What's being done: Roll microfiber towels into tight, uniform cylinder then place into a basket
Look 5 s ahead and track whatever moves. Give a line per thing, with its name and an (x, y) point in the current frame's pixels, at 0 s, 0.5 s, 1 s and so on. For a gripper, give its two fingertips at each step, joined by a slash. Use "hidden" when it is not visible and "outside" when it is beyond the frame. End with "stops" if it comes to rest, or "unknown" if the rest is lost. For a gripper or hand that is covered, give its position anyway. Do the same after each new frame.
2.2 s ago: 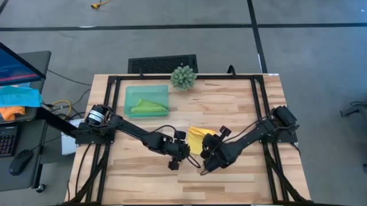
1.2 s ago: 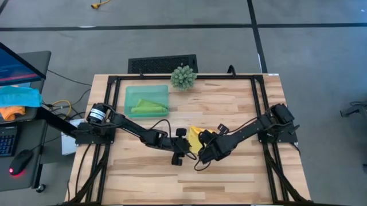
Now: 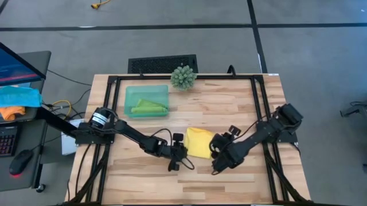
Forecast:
yellow microfiber towel: (199, 143) (196, 145) (196, 145) (196, 145) (196, 146) (196, 147) stops
robot's left gripper: (187, 151)/(187, 155) (187, 155)/(186, 159) (186, 155)/(186, 160) (186, 155)/(185, 160) (185, 155)/(185, 159) (181, 150)/(181, 154) (190, 141)/(190, 145) (187, 141)/(187, 145) (188, 142)/(188, 146) (188, 156)/(187, 160) (187, 157)/(186, 162)
robot's right gripper: (219, 138)/(222, 134) (211, 158)/(212, 154) (198, 157)/(198, 152) (195, 158)/(195, 154) (198, 160)/(199, 156) (198, 160)/(198, 156) (198, 161)/(198, 157) (198, 161)/(198, 157) (198, 161)/(198, 156) (197, 161)/(197, 156) (194, 164)/(193, 155)

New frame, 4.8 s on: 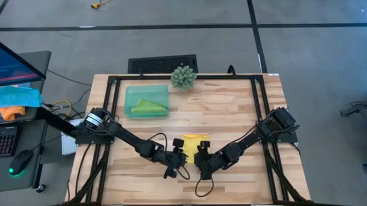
yellow microfiber towel: (196, 149) (195, 149) (194, 149) (194, 149) (194, 149) (194, 151) (193, 152) (191, 151) (189, 145) (189, 140) (188, 137)
robot's left gripper: (188, 157)/(187, 162) (186, 157)/(186, 161) (184, 157)/(183, 161) (184, 157)/(183, 161) (185, 158)/(184, 162) (184, 156)/(183, 159) (181, 158)/(181, 159) (178, 154)/(178, 154) (178, 147)/(178, 147) (175, 142)/(175, 142) (175, 142)/(175, 142)
robot's right gripper: (194, 164)/(194, 155) (195, 164)/(195, 155) (204, 167)/(204, 159) (204, 167)/(204, 160) (205, 163)/(205, 156) (203, 163)/(203, 158) (200, 168)/(200, 168) (196, 172)/(197, 172) (196, 171)/(196, 170) (195, 173)/(196, 169) (188, 155)/(189, 151)

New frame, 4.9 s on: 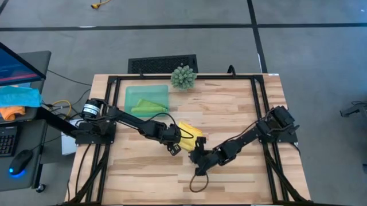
robot's left gripper: (175, 142)/(175, 142) (174, 142)/(175, 142) (174, 142)/(174, 142) (172, 141)/(173, 145) (167, 138)/(168, 144) (175, 147)/(174, 152) (175, 139)/(175, 144) (175, 135)/(175, 140) stops
robot's right gripper: (188, 158)/(189, 154) (190, 149)/(191, 145) (192, 147)/(193, 144) (192, 147)/(193, 144) (192, 147)/(193, 144) (192, 147)/(193, 144) (192, 148)/(193, 144) (193, 149)/(193, 145) stops

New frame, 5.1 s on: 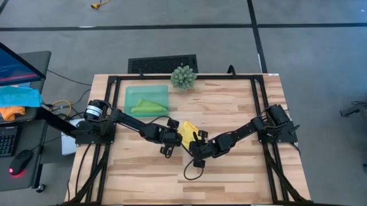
yellow microfiber towel: (188, 136) (187, 136) (186, 136) (186, 137) (186, 137) (186, 137) (188, 138) (186, 143) stops
robot's left gripper: (176, 134)/(175, 139) (170, 129)/(169, 133) (170, 143)/(169, 147) (175, 145)/(174, 149) (175, 141)/(174, 144) (175, 136)/(175, 140) (174, 140)/(174, 141) (171, 150)/(171, 150) (169, 153)/(169, 153) stops
robot's right gripper: (193, 152)/(194, 148) (193, 152)/(193, 148) (193, 152)/(194, 148) (193, 152)/(194, 149) (193, 152)/(194, 149) (193, 152)/(193, 149) (191, 156)/(192, 152) (193, 160)/(192, 154) (194, 161)/(192, 152) (193, 159)/(191, 152) (192, 154)/(191, 150)

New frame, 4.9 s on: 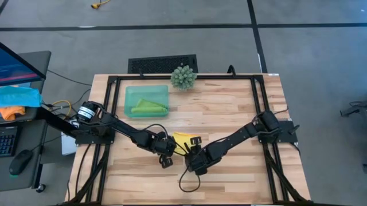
yellow microfiber towel: (185, 145) (184, 145) (183, 146) (182, 146) (182, 149) (183, 151) (183, 151) (183, 151) (185, 152) (182, 163) (181, 162)
robot's left gripper: (169, 154)/(169, 154) (169, 152)/(170, 154) (169, 150)/(169, 155) (169, 152)/(168, 157) (169, 152)/(168, 157) (170, 154)/(169, 159) (172, 152)/(170, 157) (173, 152)/(171, 156) (174, 155)/(173, 155) (168, 172)/(168, 172) (168, 166)/(168, 167)
robot's right gripper: (192, 155)/(191, 149) (192, 153)/(191, 152) (192, 154)/(192, 154) (191, 159)/(191, 158) (188, 164)/(188, 163) (187, 164)/(187, 164) (187, 165)/(187, 164) (187, 165)/(187, 164) (189, 166)/(189, 165) (189, 176)/(189, 175) (189, 178)/(188, 177)

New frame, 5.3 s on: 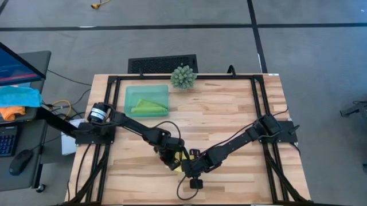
robot's left gripper: (169, 165)/(169, 165) (166, 165)/(166, 165) (166, 165)/(166, 165) (166, 165)/(166, 166) (164, 167)/(165, 167) (164, 165)/(166, 169) (165, 161)/(166, 167) (162, 160)/(161, 168) (169, 164)/(167, 171) (167, 157)/(166, 164) (164, 162)/(165, 168)
robot's right gripper: (190, 177)/(190, 176) (195, 174)/(195, 167) (187, 179)/(184, 172) (186, 171)/(184, 165) (188, 170)/(186, 164) (188, 168)/(187, 164) (188, 168)/(187, 164) (188, 168)/(186, 163) (187, 168)/(186, 163) (188, 168)/(187, 163) (195, 161)/(194, 157)

